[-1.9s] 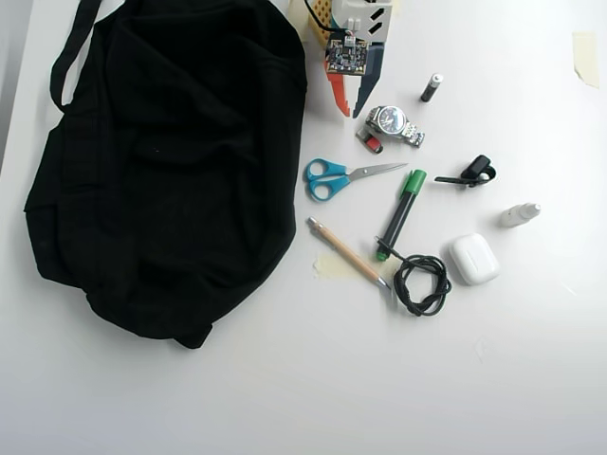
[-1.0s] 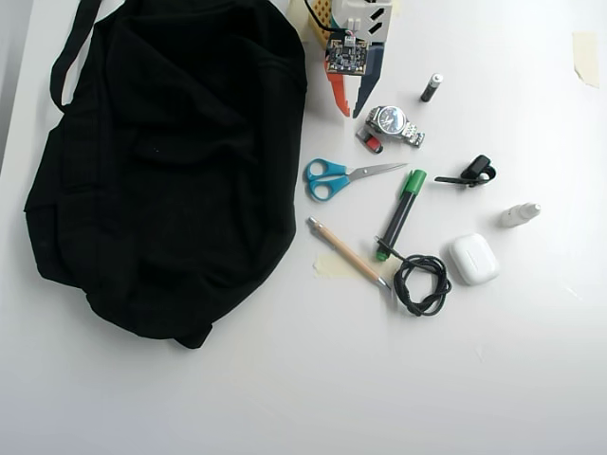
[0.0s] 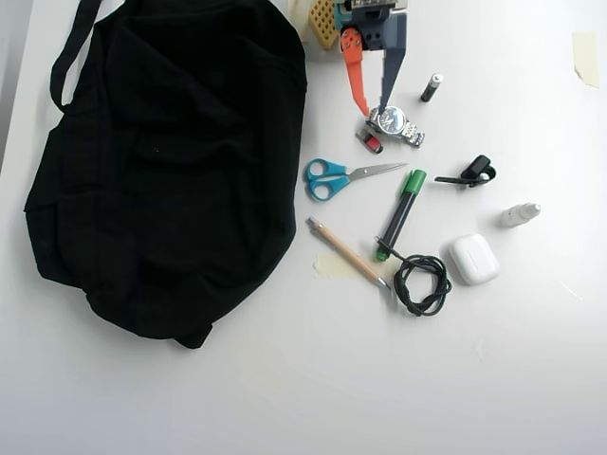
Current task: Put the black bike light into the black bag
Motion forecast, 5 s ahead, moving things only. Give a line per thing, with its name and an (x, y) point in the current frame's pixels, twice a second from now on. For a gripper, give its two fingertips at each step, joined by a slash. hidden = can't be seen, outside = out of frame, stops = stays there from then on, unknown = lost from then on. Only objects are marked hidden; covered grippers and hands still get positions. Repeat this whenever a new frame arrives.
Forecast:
orange and navy gripper: (366, 115)/(380, 114) (409, 124)/(426, 121) (433, 162)/(447, 156) (489, 136)/(501, 127) (452, 179)/(495, 152) (466, 186)/(510, 152) (469, 183)/(511, 150) (464, 182)/(506, 151) (462, 182)/(505, 153) stops

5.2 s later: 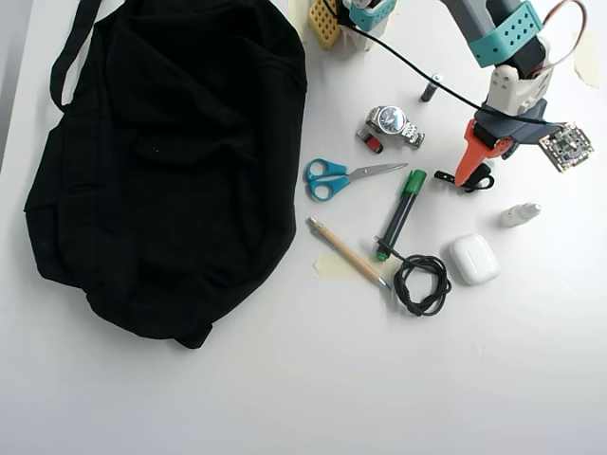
black bike light with strap: (472, 177) (474, 173) (481, 170) (488, 167) (501, 161) (491, 179) (406, 200) (283, 213) (283, 181) (274, 150) (227, 121)
orange and navy gripper: (458, 185)/(504, 158) (456, 182)/(504, 157) (465, 179)/(503, 158) (475, 176)/(504, 159) (487, 172)/(517, 156) (474, 192)/(507, 174) (388, 212)/(425, 198) (265, 220)/(305, 217) (263, 186)/(305, 185) (252, 152)/(294, 155) (207, 119)/(244, 132)

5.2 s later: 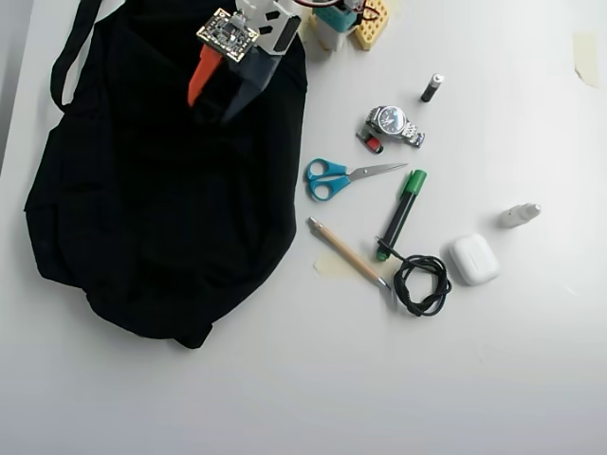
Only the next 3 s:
black bike light with strap: (209, 109) (173, 151) (152, 176) stops
orange and navy gripper: (190, 105)/(224, 122) (147, 73)/(194, 126) (166, 71)/(211, 132) (276, 114)/(299, 138) (343, 136)/(351, 138) (344, 125)/(351, 127) (345, 115)/(352, 116)

